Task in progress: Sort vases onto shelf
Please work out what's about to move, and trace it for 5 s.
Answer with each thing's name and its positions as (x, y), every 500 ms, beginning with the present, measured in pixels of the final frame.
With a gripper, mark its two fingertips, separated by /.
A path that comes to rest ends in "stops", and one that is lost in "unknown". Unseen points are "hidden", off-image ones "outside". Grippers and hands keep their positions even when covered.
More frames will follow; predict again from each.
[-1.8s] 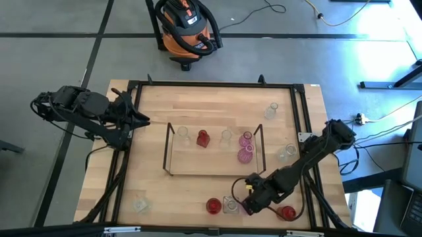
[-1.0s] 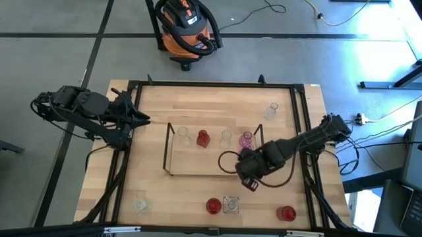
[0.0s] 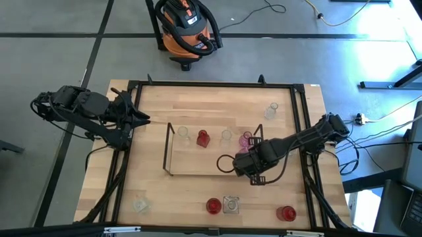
robot's left gripper: (151, 119)/(151, 122) (151, 119)/(151, 122) (151, 118)/(151, 122) (151, 118)/(151, 122) (151, 118)/(151, 122) (151, 118)/(151, 122) (151, 118)/(151, 122) (151, 118)/(151, 122) (151, 118)/(151, 122) (151, 119)/(151, 122) (150, 136)/(150, 139)
robot's right gripper: (252, 163)/(252, 163) (249, 165)/(249, 165) (249, 167)/(249, 166) (249, 165)/(249, 165) (247, 164)/(247, 164) (247, 164)/(246, 161) (248, 164)/(247, 161) (249, 164)/(249, 160) (248, 163)/(247, 159) (239, 140)/(240, 136) (244, 118)/(246, 116)

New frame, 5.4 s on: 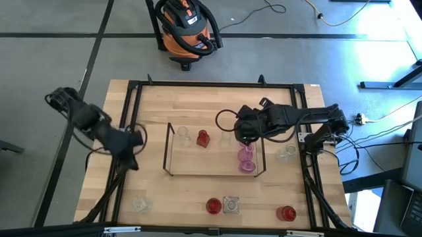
small clear square vase: (141, 205) (141, 205) hidden hidden hidden hidden (146, 167) (170, 149) (178, 147) hidden hidden
robot's left gripper: (137, 167)/(138, 169) (133, 196)/(135, 199) (133, 203)/(138, 208) (132, 199)/(137, 203) (133, 203)/(138, 207) (137, 193)/(138, 193) (139, 164)/(139, 165) (165, 146)/(165, 147) (175, 148)/(175, 148) (184, 148)/(184, 148) (181, 150)/(181, 151)
robot's right gripper: (247, 120)/(249, 116) (246, 111)/(249, 108) (246, 110)/(248, 108) (245, 111)/(248, 108) (245, 110)/(248, 107) (245, 109)/(247, 107) (243, 109)/(246, 107) (244, 110)/(246, 107) (246, 111)/(249, 109) stops

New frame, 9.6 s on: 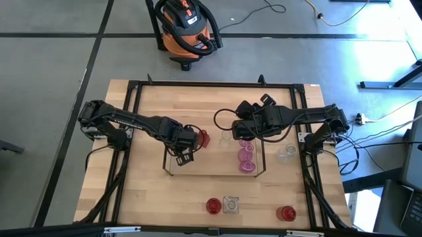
robot's left gripper: (183, 148)/(183, 148) (183, 147)/(183, 147) (182, 147)/(182, 147) (187, 192)/(187, 192) (204, 196)/(204, 196) (207, 189)/(208, 192) (210, 196)/(213, 199) (216, 204)/(220, 204) (210, 206)/(215, 206) (202, 204)/(207, 205) (206, 202)/(211, 202)
robot's right gripper: (246, 110)/(249, 108) (246, 110)/(249, 108) (246, 111)/(248, 108) (244, 112)/(246, 109) (248, 111)/(250, 108) (261, 106)/(263, 102) (266, 106)/(269, 102) (269, 104)/(270, 100) (282, 101)/(284, 98) stops

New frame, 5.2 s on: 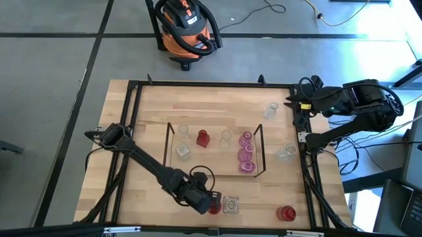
round red vase: (214, 206) (215, 206) (217, 206) hidden hidden (205, 156) (205, 158) (204, 157) stops
wide clear square vase: (231, 205) (232, 205) (233, 205) (238, 205) (243, 205) stops
robot's left gripper: (207, 201)/(212, 202) (210, 204)/(215, 205) (211, 207)/(212, 207) (215, 190)/(216, 190) (210, 170)/(210, 170) (205, 152)/(205, 152) (205, 156)/(205, 156) (203, 155)/(203, 155) stops

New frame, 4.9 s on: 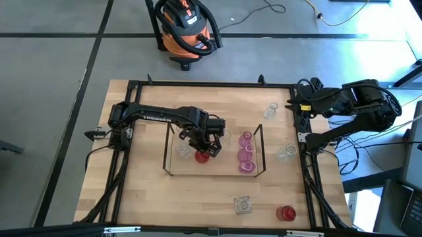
robot's left gripper: (202, 152)/(204, 152) (202, 152)/(203, 153) (202, 150)/(204, 151) (201, 148)/(204, 149) (199, 150)/(202, 151) (199, 148)/(200, 149) (199, 150)/(199, 150) (202, 150)/(202, 151) (204, 150)/(204, 150) (203, 151)/(203, 151) (203, 144)/(203, 144)

